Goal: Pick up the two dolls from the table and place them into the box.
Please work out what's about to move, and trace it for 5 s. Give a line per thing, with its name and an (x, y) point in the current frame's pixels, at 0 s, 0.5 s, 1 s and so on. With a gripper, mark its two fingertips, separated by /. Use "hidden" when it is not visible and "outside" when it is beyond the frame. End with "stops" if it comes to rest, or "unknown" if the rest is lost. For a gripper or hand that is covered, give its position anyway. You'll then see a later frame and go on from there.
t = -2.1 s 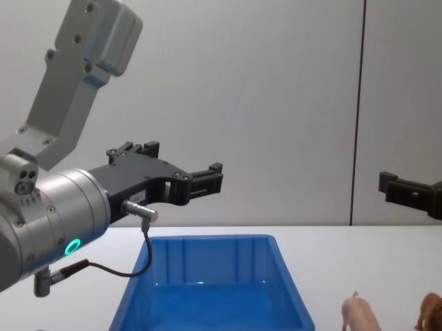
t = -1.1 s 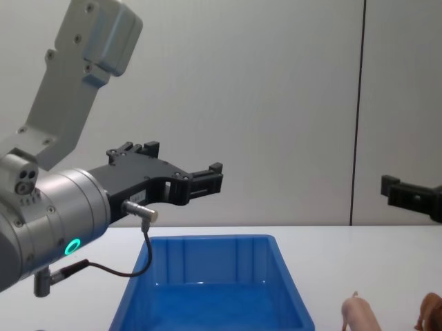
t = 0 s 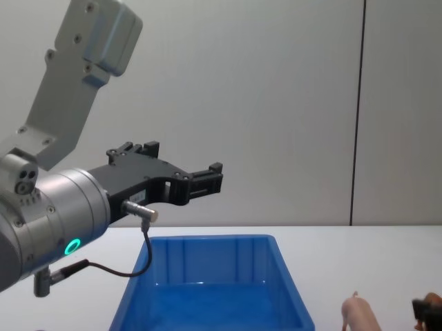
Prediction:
brown toy lion: (435, 319) (435, 319) (430, 305) (410, 250) (334, 213) (216, 273) (209, 295) (213, 297) stops
right gripper: (418, 309)/(441, 283) (419, 327)/(441, 303) (424, 314)/(441, 305) (399, 259)/(426, 249) (333, 213)/(363, 199) (260, 219)/(298, 200) (249, 233)/(296, 208) (286, 253)/(337, 226) (320, 293)/(373, 266) (340, 325)/(392, 307) (350, 330)/(390, 324)

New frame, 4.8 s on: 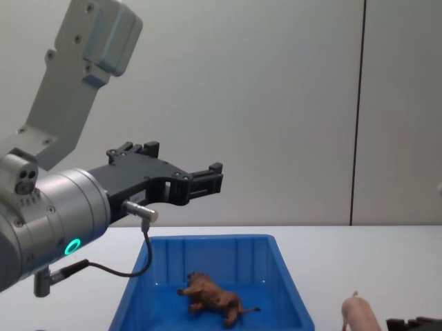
pink toy pig: (361, 320) (359, 308) (345, 241) (281, 251) (226, 299) (206, 328) stops
left gripper: (153, 148)/(217, 170) (153, 148)/(217, 170) (153, 148)/(217, 170) (153, 148)/(217, 170) (153, 148)/(217, 170) (147, 152)/(210, 176) (135, 160)/(199, 185) (102, 185)/(168, 212) (35, 255)/(107, 280) (13, 292)/(85, 312) (2, 320)/(67, 330)
right gripper: (342, 330)/(392, 328) (363, 328)/(389, 319) (347, 259)/(373, 248) (283, 230)/(310, 219) (247, 221)/(285, 206) (262, 227)/(308, 207) (299, 233)/(345, 210) (323, 238)/(369, 212) (326, 239)/(372, 212) stops

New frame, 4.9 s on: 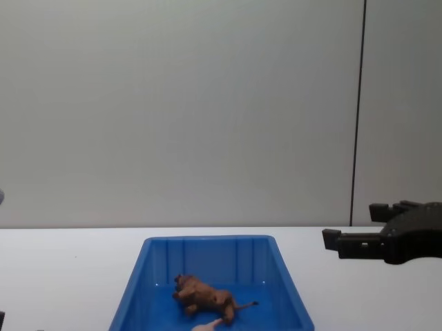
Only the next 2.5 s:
small blue toy: hidden hidden (41, 330) (67, 297) (142, 222) hidden
left gripper: (0, 318)/(68, 330) (10, 330)/(62, 330) (32, 330)/(55, 330) (55, 281)/(79, 288) (133, 207)/(156, 214) (195, 171)/(243, 190)

